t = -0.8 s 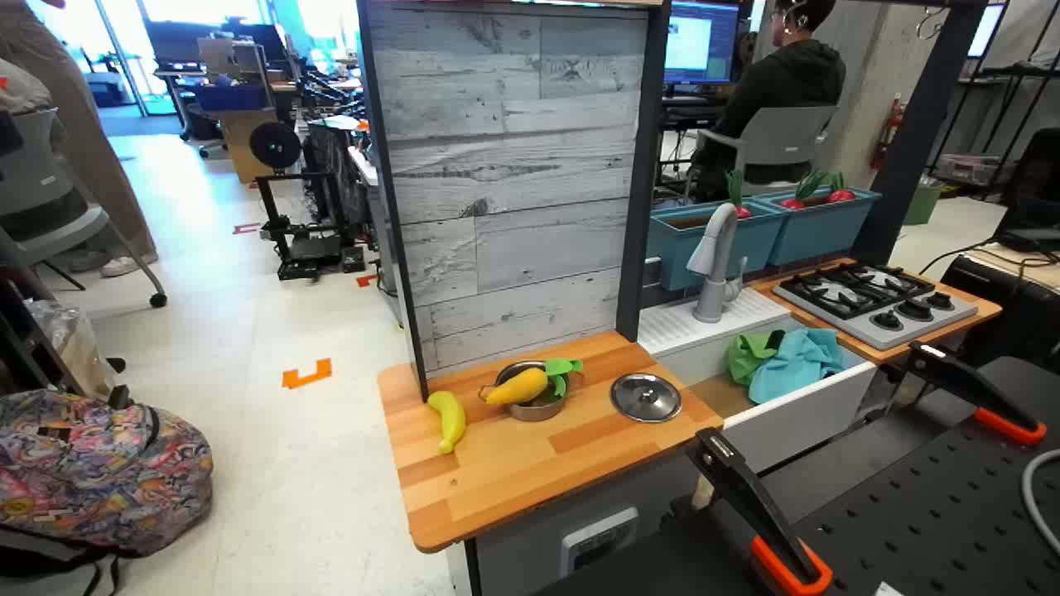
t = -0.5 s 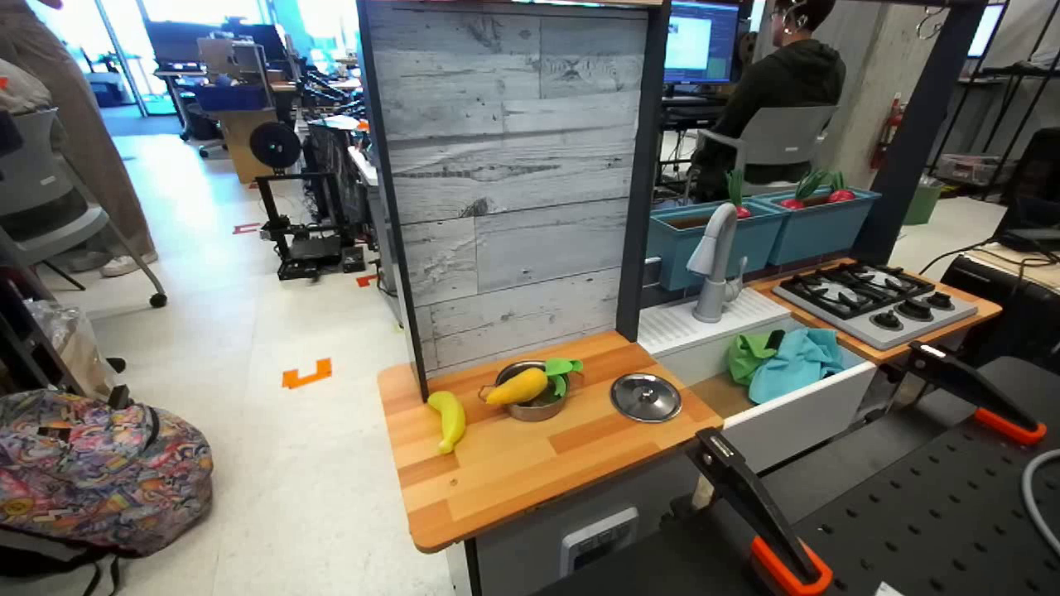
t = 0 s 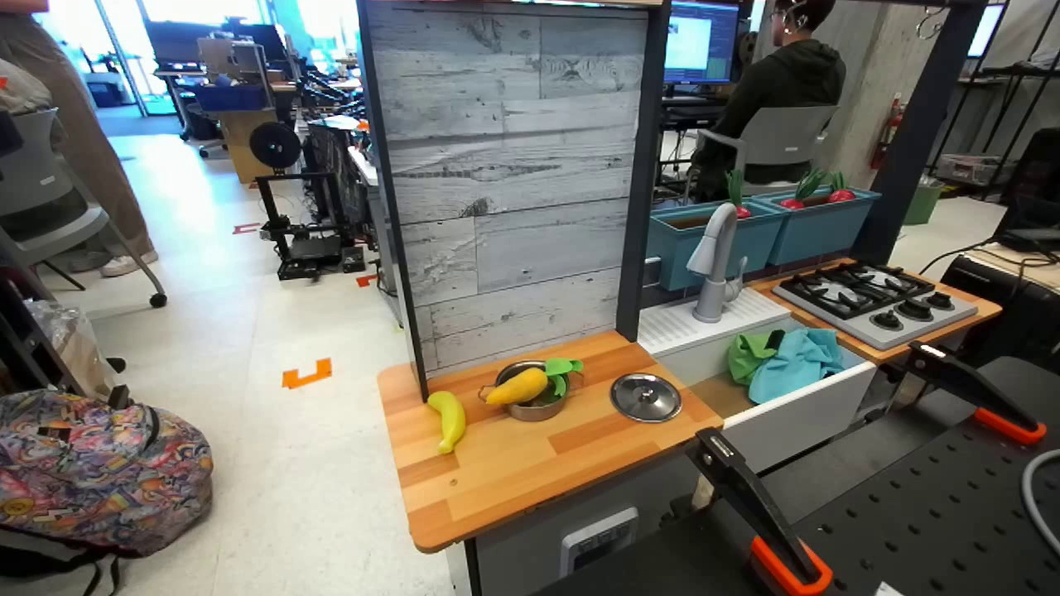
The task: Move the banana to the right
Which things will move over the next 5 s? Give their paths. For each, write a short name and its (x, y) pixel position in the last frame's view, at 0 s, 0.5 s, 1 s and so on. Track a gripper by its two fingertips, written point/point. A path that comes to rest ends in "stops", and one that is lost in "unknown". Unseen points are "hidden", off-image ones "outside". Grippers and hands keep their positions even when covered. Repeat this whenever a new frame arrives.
gripper: outside outside outside (740, 69)/(642, 49) (723, 81)/(626, 63) (694, 168)/(595, 155) (632, 321)/(540, 322) (572, 390)/(487, 392) (506, 393)/(426, 391) (484, 413)/(408, 411) (477, 424)/(426, 424)

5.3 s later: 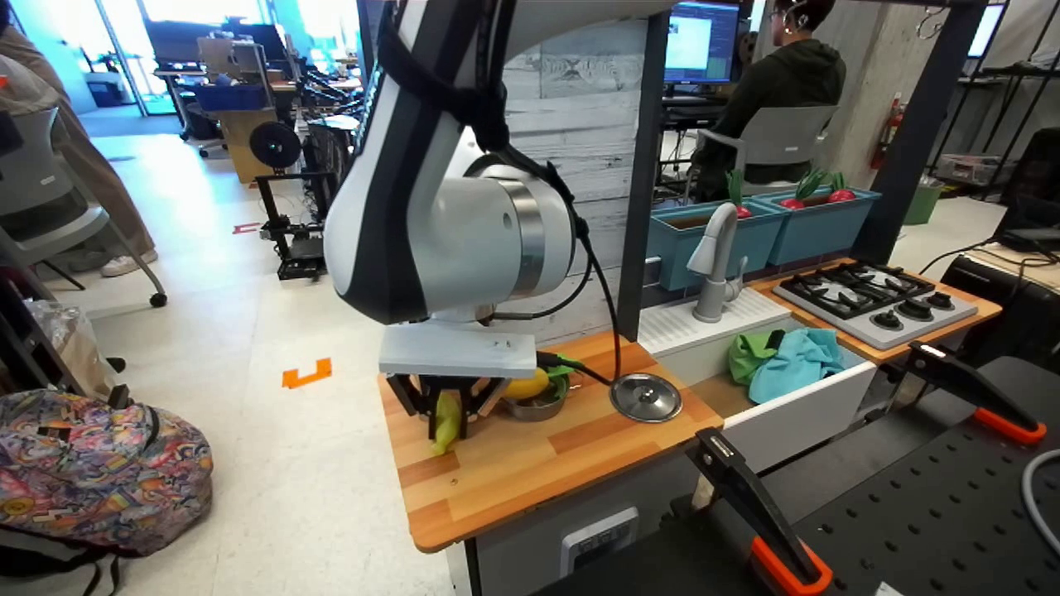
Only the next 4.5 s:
yellow toy banana: (447, 421) (430, 436) (436, 374) (513, 299) (593, 295) (620, 319) (621, 337) (618, 346) stops
gripper: (458, 433)/(440, 433) (439, 452)/(427, 454) (442, 384)/(429, 385) (522, 308)/(510, 308) (603, 301)/(592, 300) (624, 332)/(615, 330) (625, 351)/(616, 348) (622, 359)/(614, 356) (624, 364)/(614, 361) (639, 366)/(593, 353)

